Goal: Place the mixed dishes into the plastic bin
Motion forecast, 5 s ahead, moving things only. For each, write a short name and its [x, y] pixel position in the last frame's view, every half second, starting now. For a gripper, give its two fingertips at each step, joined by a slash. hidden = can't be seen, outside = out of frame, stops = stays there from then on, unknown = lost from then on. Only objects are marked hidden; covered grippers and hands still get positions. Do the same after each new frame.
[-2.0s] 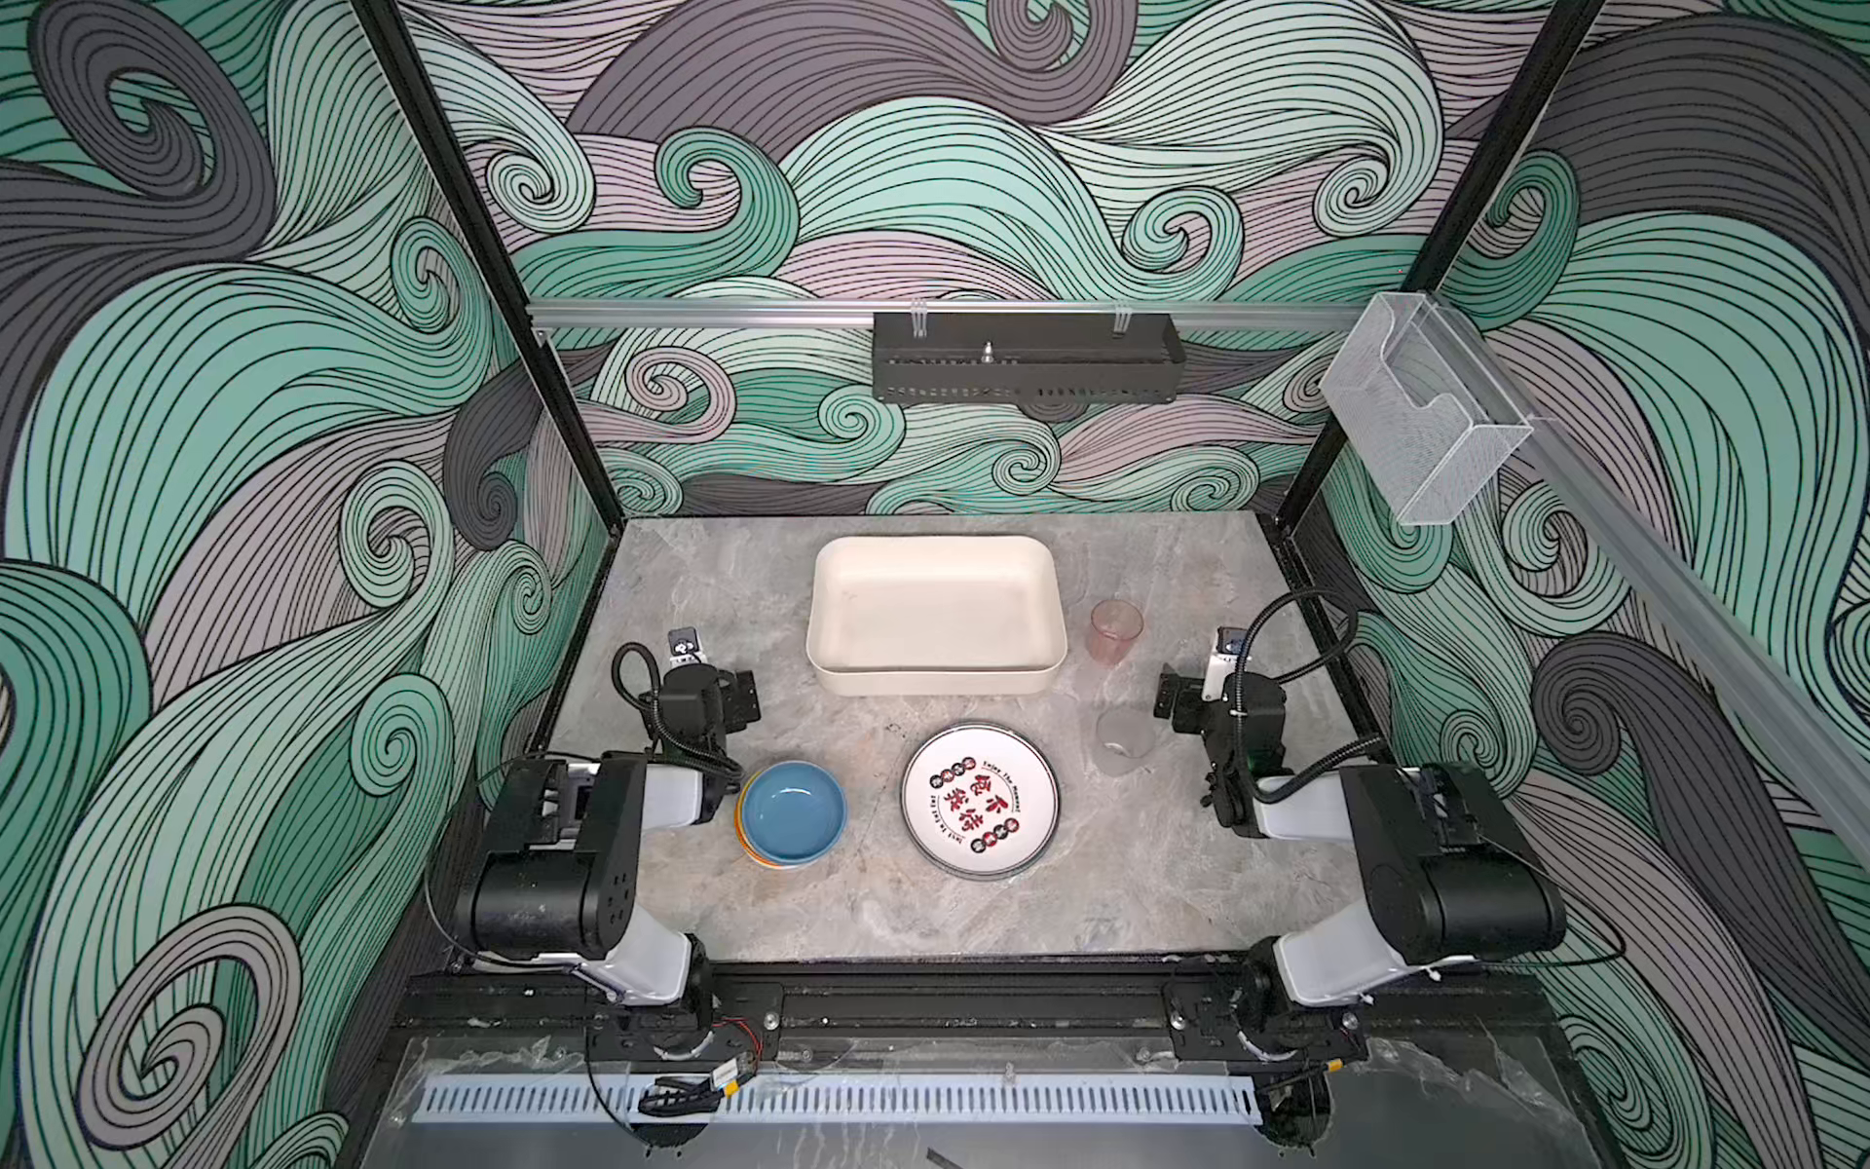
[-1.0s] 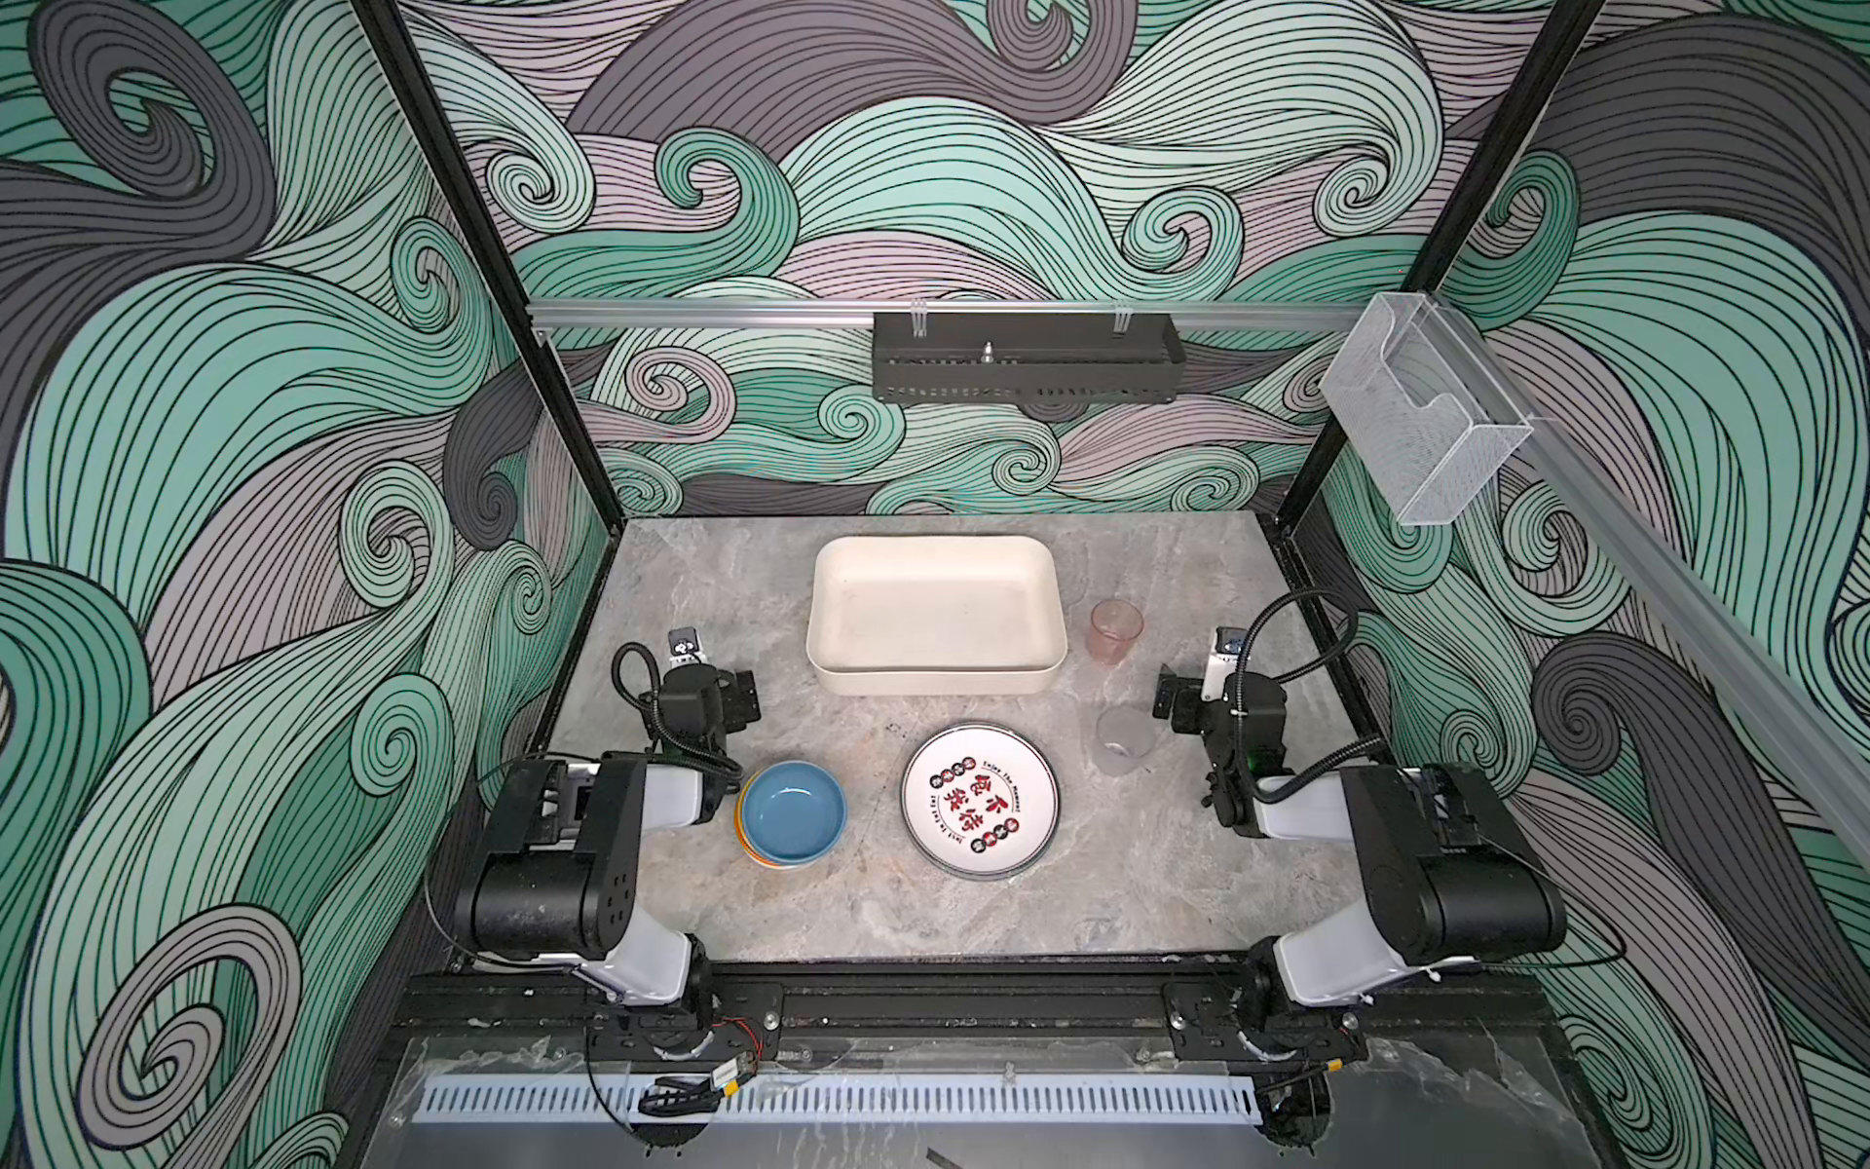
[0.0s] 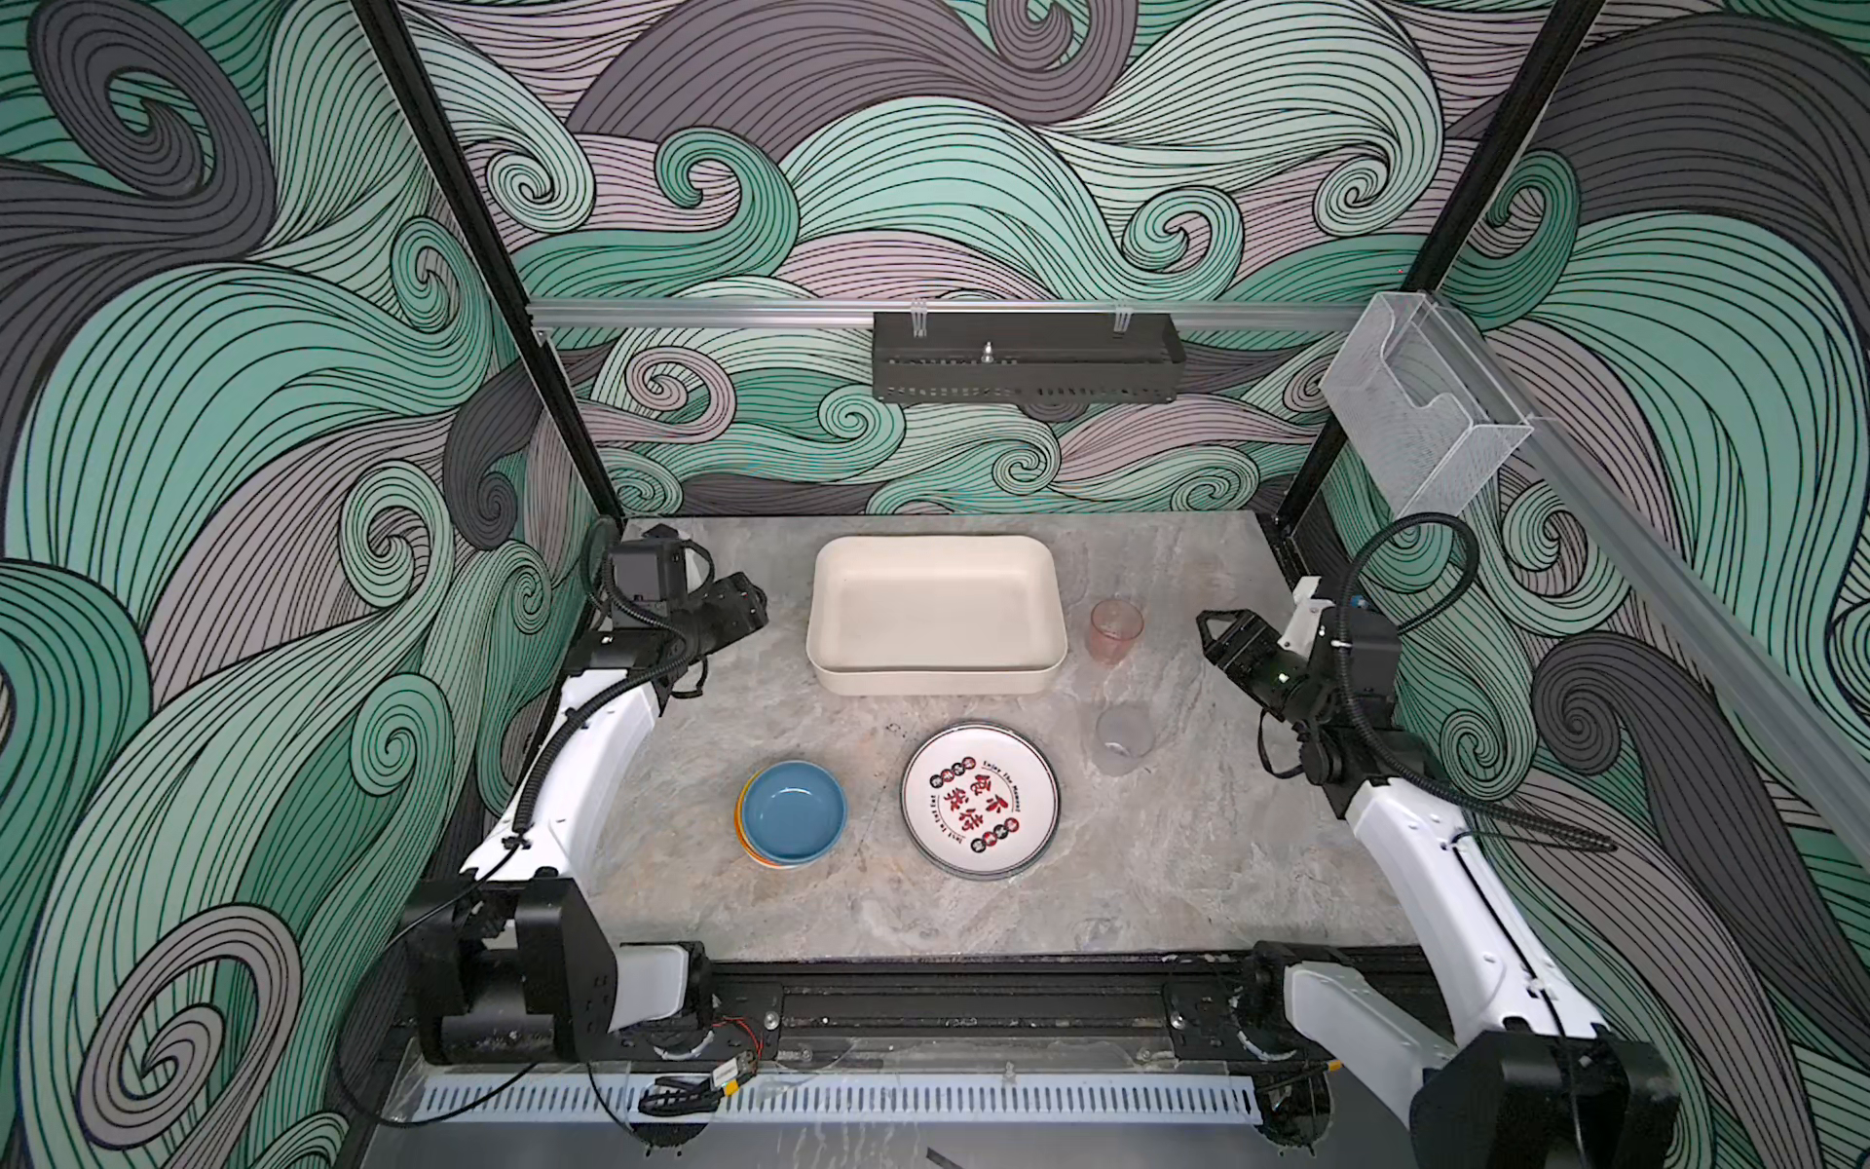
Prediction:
robot's left gripper: [714, 614]/[758, 591] [854, 679]/[889, 666] [892, 752]/[931, 743] [891, 774]/[931, 767] [900, 779]/[932, 774] [902, 784]/[931, 779] [904, 784]/[930, 779] [914, 790]/[929, 788] stops
robot's right gripper: [1200, 616]/[1229, 643] [1144, 706]/[1169, 722] [1107, 761]/[1136, 771] [1087, 782]/[1121, 791] [1076, 794]/[1109, 801] [1071, 797]/[1104, 803] [1068, 801]/[1100, 807] [1064, 798]/[1097, 805] [1058, 799]/[1091, 808] [1055, 796]/[1072, 801] [1060, 784]/[1067, 787]

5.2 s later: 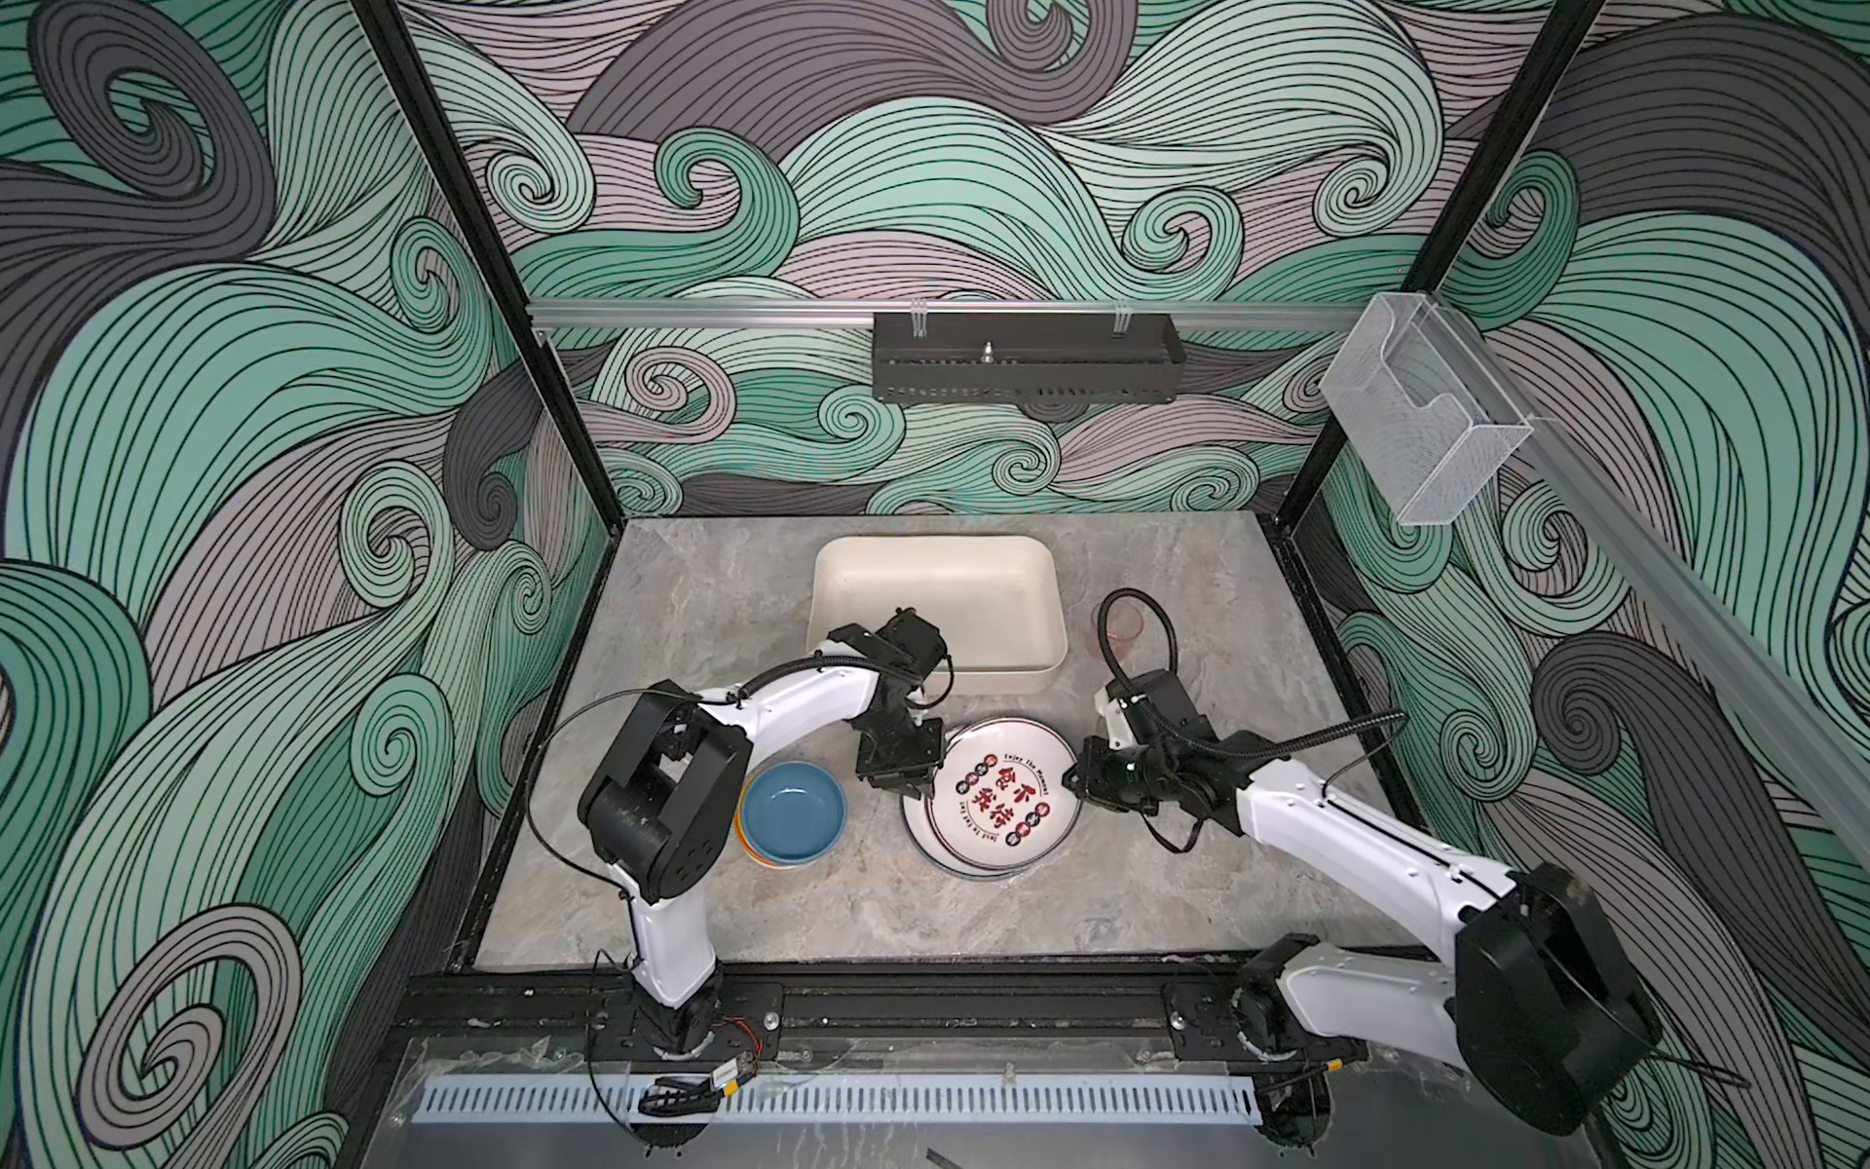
white plate with red characters: [1005, 792] [1021, 792] [1013, 757] [989, 706] [941, 646] [905, 610] [898, 606] [892, 602] stops
robot's left gripper: [921, 791]/[932, 790] [920, 767]/[942, 764] [896, 736]/[929, 729] [829, 698]/[867, 682] [789, 689]/[827, 667] [779, 699]/[816, 675] [770, 705]/[807, 680] [772, 718]/[808, 691] stops
robot's right gripper: [1065, 781]/[1070, 783] [1083, 783]/[1085, 784] [1083, 749]/[1085, 750] [1054, 693]/[1056, 694] [1000, 630]/[1003, 631] [960, 598]/[962, 599] [942, 586]/[944, 587] [942, 598]/[944, 599] [935, 604]/[937, 605] [938, 617]/[952, 626] [972, 595]/[991, 603]

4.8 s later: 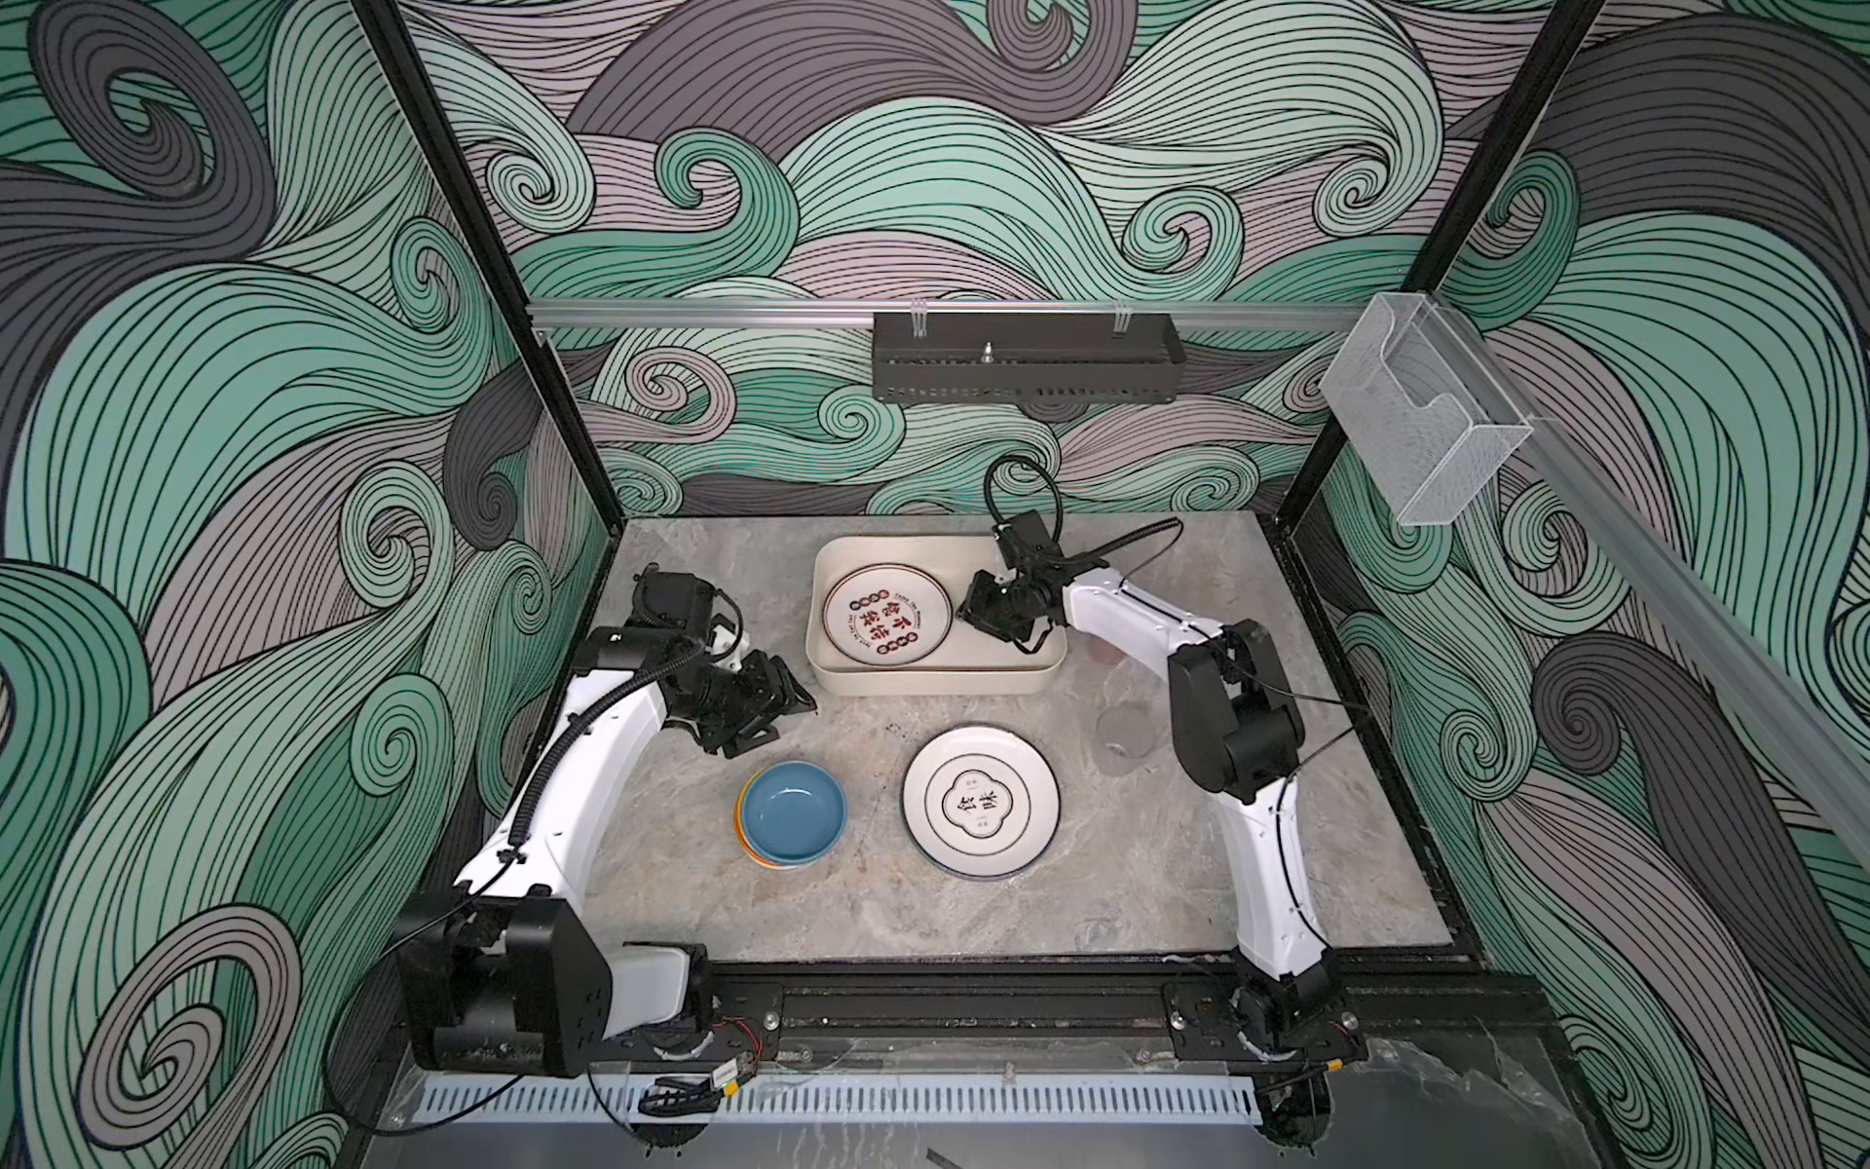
robot's left gripper: [777, 728]/[812, 701] [792, 723]/[823, 702] [850, 731]/[881, 719] [874, 762]/[907, 754] [882, 777]/[916, 770] [893, 786]/[918, 781] [900, 786]/[918, 783] [904, 785]/[918, 783] [911, 784]/[920, 782] stops
robot's right gripper: [958, 613]/[976, 622] [989, 617]/[1010, 624] [1035, 704]/[1060, 709] [1059, 778]/[1086, 781] [1055, 792]/[1084, 796] [1052, 797]/[1080, 801] stops

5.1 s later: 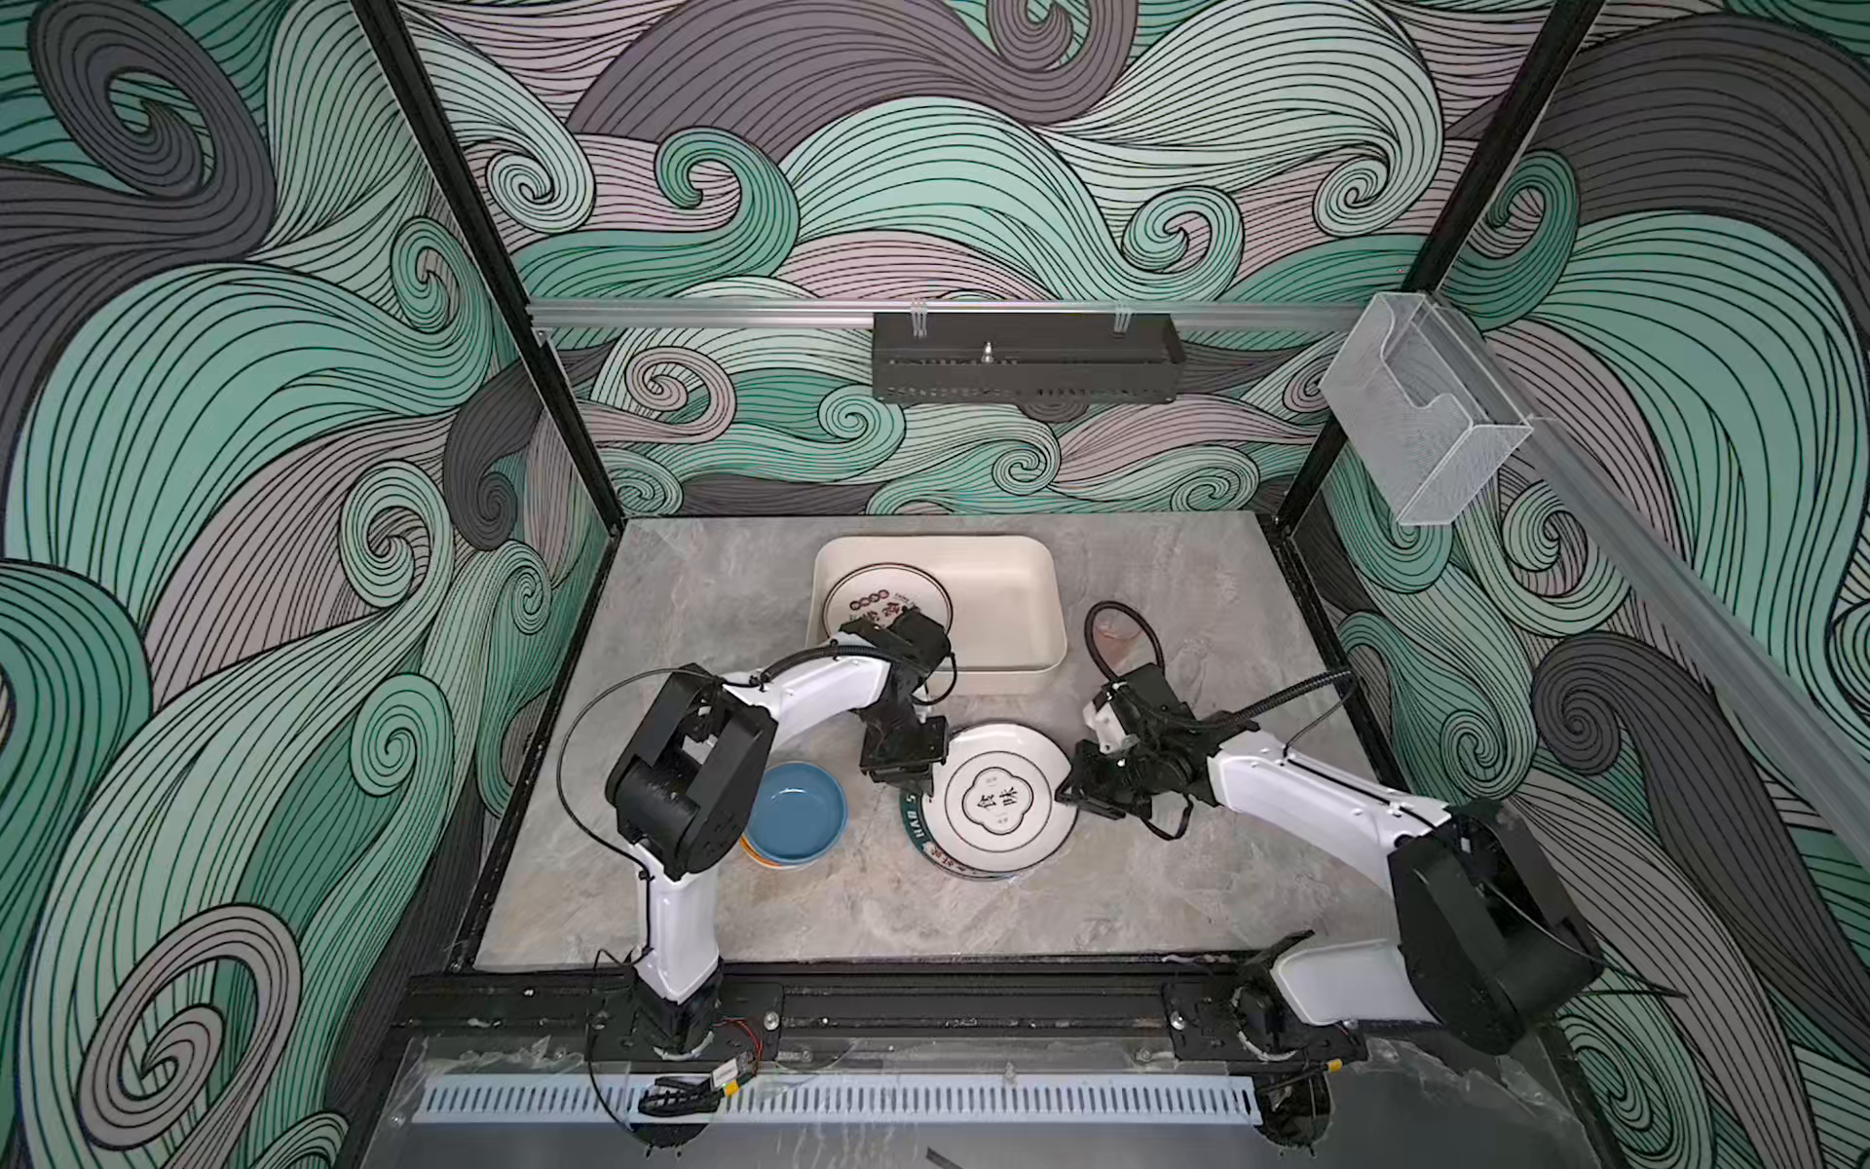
white plate with black outline pattern: [999, 798] [1005, 795] [1024, 791] [1012, 753] [987, 704] [954, 646] [934, 607] [920, 593] [914, 596] stops
robot's left gripper: [923, 788]/[931, 787] [919, 775]/[935, 774] [907, 746]/[933, 743] [877, 715]/[908, 707] [834, 686]/[867, 672] [800, 672]/[835, 653] [788, 665]/[821, 643] [791, 665]/[823, 643] [793, 676]/[825, 652] stops
robot's right gripper: [1059, 799]/[1067, 802] [1067, 791]/[1070, 792] [1087, 790]/[1090, 790] [1078, 748]/[1080, 748] [1051, 701]/[1054, 702] [1017, 642]/[1020, 643] [990, 606]/[993, 607] [974, 594]/[976, 595] [967, 599]/[969, 600] stops

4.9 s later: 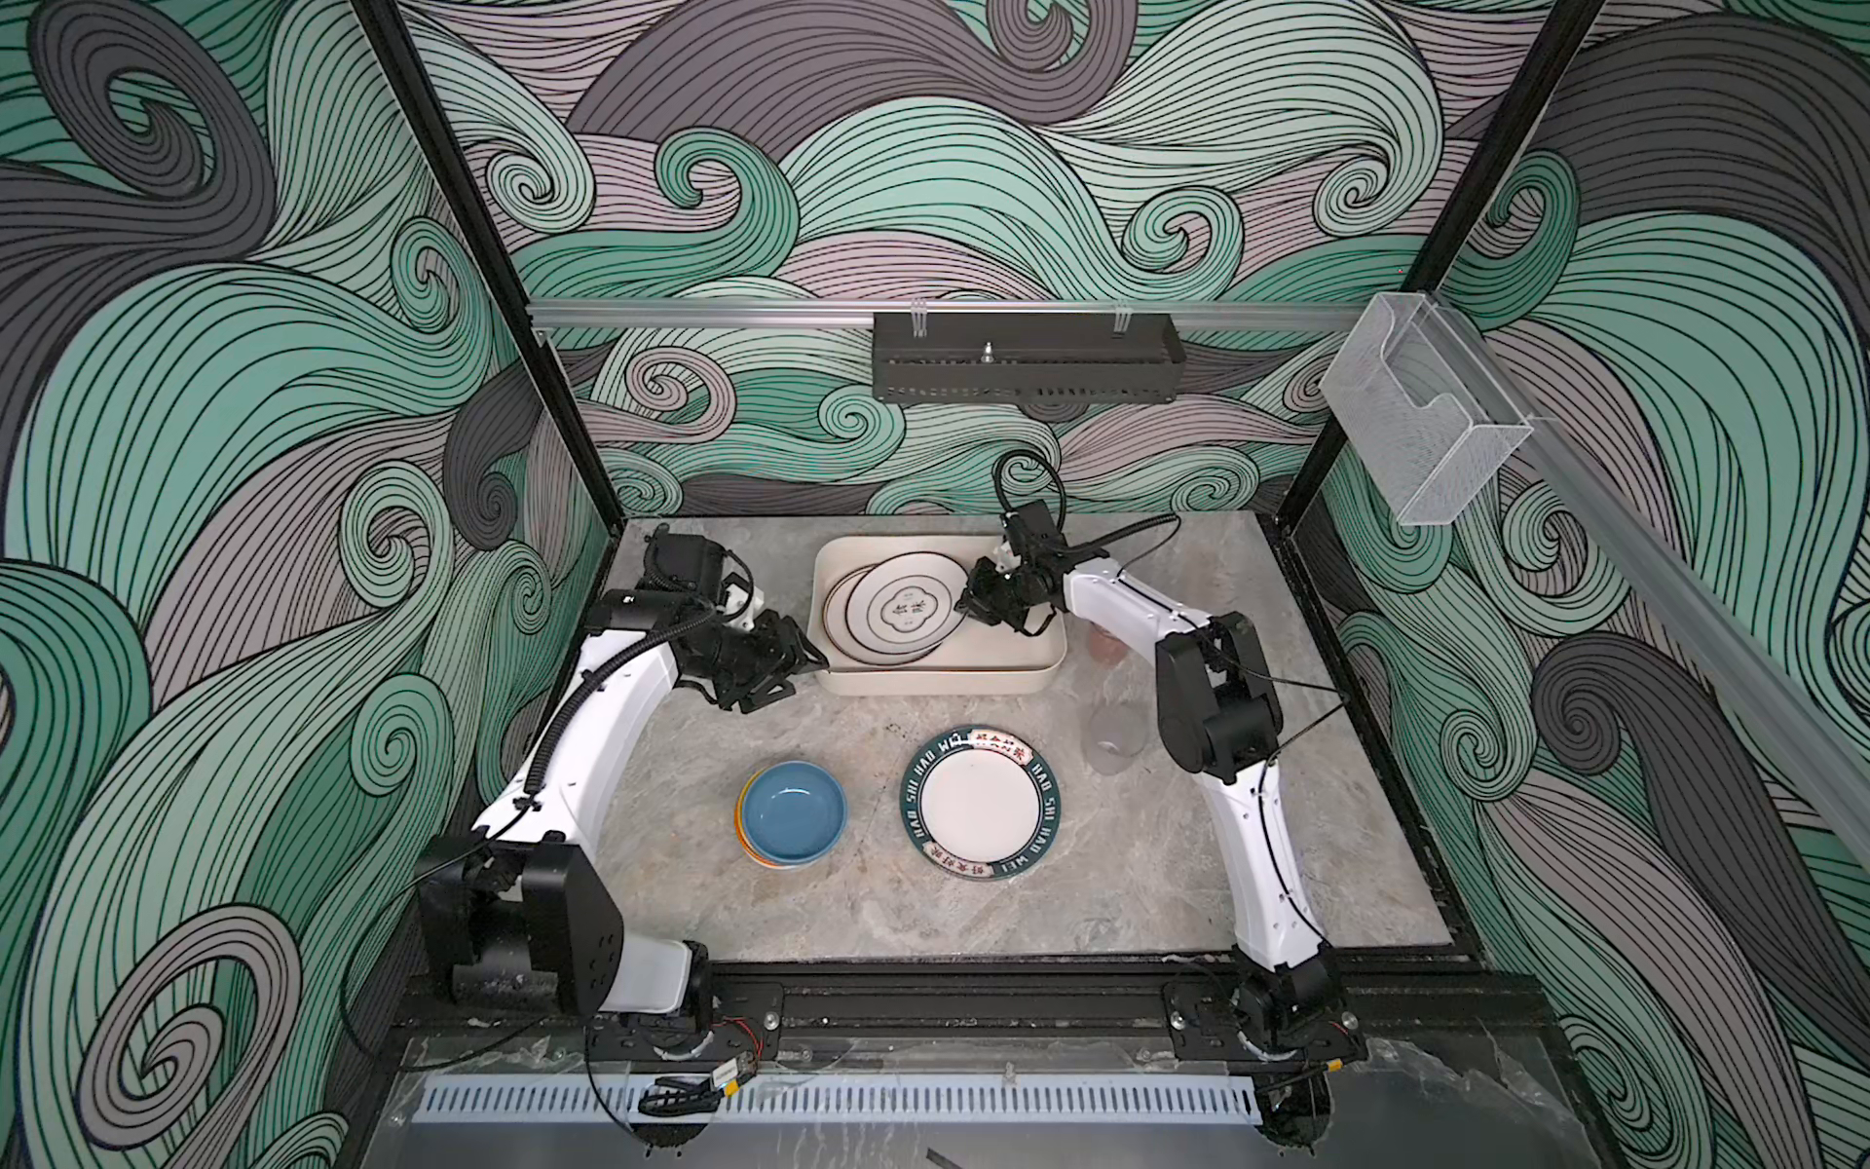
robot's left gripper: [793, 684]/[824, 660] [793, 687]/[824, 663] [793, 688]/[824, 664] [793, 692]/[824, 667] [794, 693]/[824, 668] [802, 697]/[831, 673] [834, 716]/[866, 698] [869, 743]/[905, 732] [887, 764]/[924, 756] [897, 773]/[932, 768] [901, 779]/[931, 776]
robot's right gripper: [958, 605]/[960, 607] [954, 606]/[955, 608] [947, 608]/[959, 617] [937, 599]/[956, 610] [938, 607]/[958, 617] [966, 612]/[988, 621] [1017, 663]/[1039, 670] [1060, 734]/[1084, 739] [1075, 790]/[1101, 795] [1066, 799]/[1093, 805] [1060, 799]/[1086, 805]

